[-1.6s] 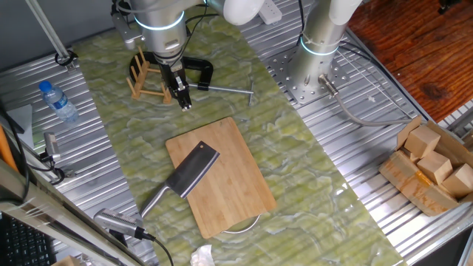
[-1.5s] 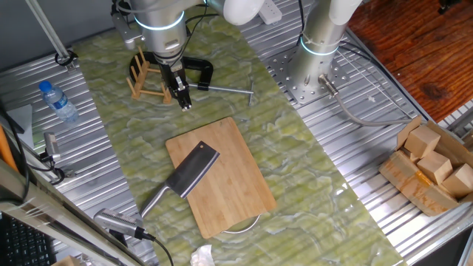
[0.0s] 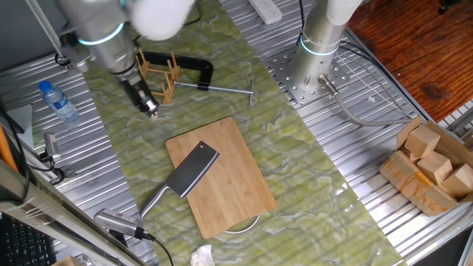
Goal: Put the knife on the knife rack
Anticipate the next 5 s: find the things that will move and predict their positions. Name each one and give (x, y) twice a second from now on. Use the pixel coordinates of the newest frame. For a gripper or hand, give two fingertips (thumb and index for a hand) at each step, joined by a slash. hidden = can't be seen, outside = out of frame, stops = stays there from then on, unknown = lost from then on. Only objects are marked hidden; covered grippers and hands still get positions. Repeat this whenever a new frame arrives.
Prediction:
gripper: (158, 120)/(158, 120) (154, 142)/(154, 142) (160, 147)/(160, 147) (160, 147)/(160, 147) (159, 148)/(159, 148) (160, 147)/(160, 147) (159, 148)/(159, 148) (161, 163)/(161, 163) (163, 174)/(163, 174) (163, 170)/(163, 170) (164, 169)/(164, 169)

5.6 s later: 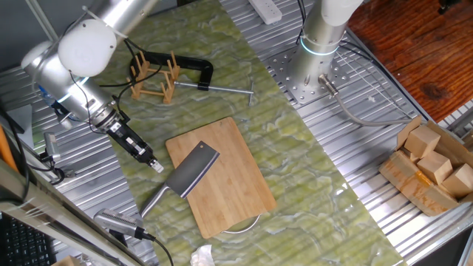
gripper: (165, 169)/(165, 169) (167, 171)/(165, 169) (169, 173)/(167, 172) (170, 175)/(168, 174) (172, 178)/(168, 175) (173, 180)/(169, 177) stops

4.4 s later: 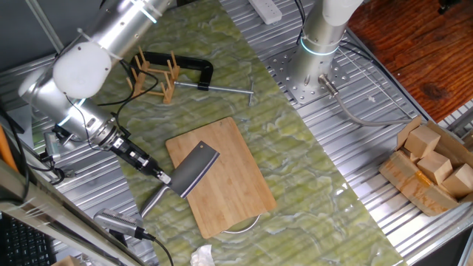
human hand: outside outside outside outside (446, 29)/(435, 32) (432, 35)/(425, 38) (431, 29)/(426, 29) (447, 33)/(443, 34) outside outside outside
gripper: (173, 180)/(169, 178) (175, 180)/(170, 178) (175, 182)/(170, 179) (179, 183)/(174, 180) (181, 182)/(176, 180) (181, 183)/(178, 181) (180, 181)/(179, 181) (178, 179)/(177, 178) (179, 174)/(178, 174) (179, 173)/(179, 173) (181, 170)/(180, 170)

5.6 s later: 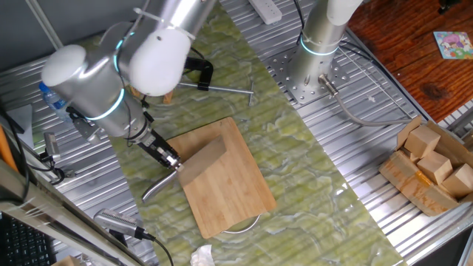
steel cleaver knife: (191, 167) (192, 168) (194, 169) (194, 168) (193, 162) (190, 152) (188, 140) (189, 130) (191, 123) stops
gripper: (185, 167)/(185, 167) (188, 169)/(188, 169) (190, 170)/(190, 170) (190, 170)/(190, 170) (190, 166)/(190, 166) (189, 156)/(189, 156) (187, 144)/(187, 144) (190, 130)/(190, 130) (194, 128)/(194, 128) stops

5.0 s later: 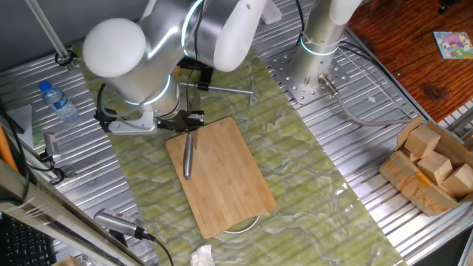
steel cleaver knife: (193, 126) (189, 120) (180, 107) (171, 97) (166, 91) (163, 91) (164, 90) (161, 85) (158, 79) (155, 72) (153, 67)
gripper: (194, 130)/(194, 130) (191, 124)/(190, 124) (180, 111)/(180, 111) (173, 98)/(173, 99) (171, 95)/(170, 95) (171, 95)/(170, 95) (170, 96)/(170, 96) (168, 91)/(168, 91) (164, 81)/(164, 81) (160, 72)/(160, 72) (160, 67)/(160, 67)

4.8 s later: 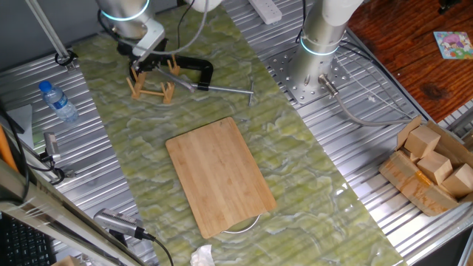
colorful picture card: (455, 45) (455, 45) (455, 45) (455, 45) (455, 45) (455, 45) (455, 45) (455, 45) (453, 45) (447, 46) (442, 47)
human hand: outside outside outside outside outside outside outside (463, 32)/(452, 30) (460, 46)/(449, 44) (461, 41)/(446, 37) (459, 39)/(443, 34)
gripper: (159, 69)/(159, 69) (160, 65)/(160, 65) (162, 62)/(162, 62) (163, 61)/(163, 62) (164, 61)/(164, 62) (166, 61)/(166, 61) (167, 60)/(167, 60) (168, 58)/(168, 58) (168, 59)/(168, 60) (169, 61)/(169, 61) (169, 63)/(169, 64)

